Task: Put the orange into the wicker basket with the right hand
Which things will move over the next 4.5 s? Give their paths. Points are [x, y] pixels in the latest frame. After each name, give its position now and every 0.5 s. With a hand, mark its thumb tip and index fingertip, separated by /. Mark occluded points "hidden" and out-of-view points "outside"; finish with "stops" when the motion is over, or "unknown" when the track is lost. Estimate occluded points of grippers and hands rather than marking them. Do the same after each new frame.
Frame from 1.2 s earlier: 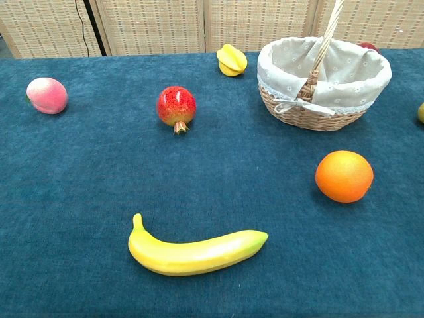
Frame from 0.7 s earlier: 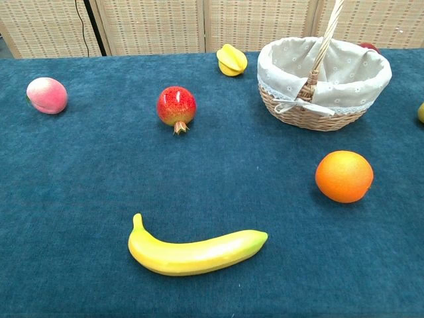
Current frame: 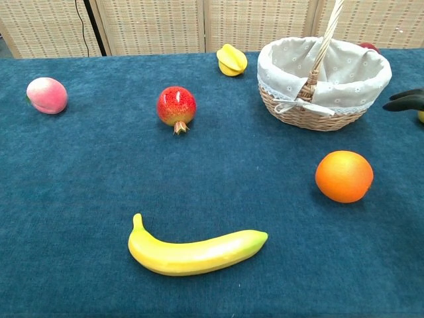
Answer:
orange: [344, 176] [344, 176] [348, 174] [363, 154] [379, 95] [366, 59] [343, 42] [338, 51] [312, 75] [293, 86]
right robot hand: [423, 201]/[384, 107] [365, 209]/[331, 127] [363, 199]/[340, 137] [376, 176]/[361, 130] [391, 118]/[380, 69] [376, 80]/[370, 33] [352, 59]/[350, 18] [350, 63]/[344, 26] [382, 66]/[363, 19] outside

